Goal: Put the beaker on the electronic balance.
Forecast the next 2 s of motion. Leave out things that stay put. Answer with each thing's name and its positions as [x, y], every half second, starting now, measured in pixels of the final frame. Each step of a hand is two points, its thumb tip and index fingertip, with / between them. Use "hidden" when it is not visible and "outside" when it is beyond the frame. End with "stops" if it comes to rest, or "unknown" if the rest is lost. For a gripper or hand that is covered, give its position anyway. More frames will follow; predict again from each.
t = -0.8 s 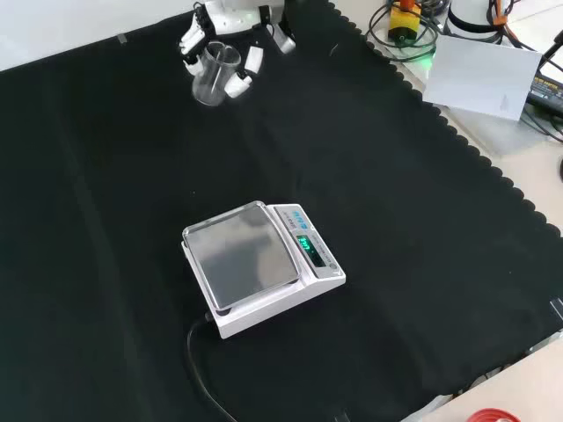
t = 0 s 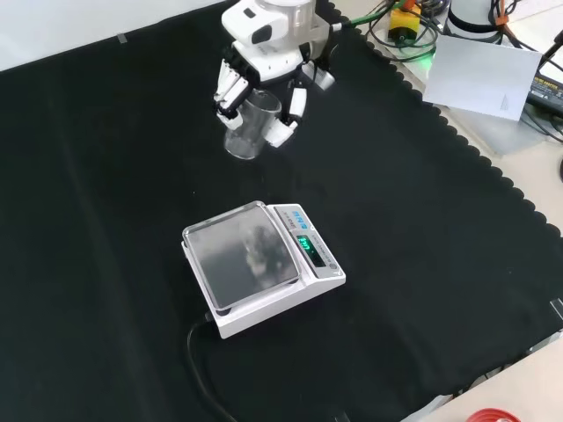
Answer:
clear glass beaker: [252, 125] [237, 167] [222, 210] [214, 232] [242, 236]
white robot hand: [272, 140]/[235, 126] [258, 181]/[220, 172] [244, 222]/[206, 218] [237, 244]/[194, 240] [263, 250]/[223, 249]

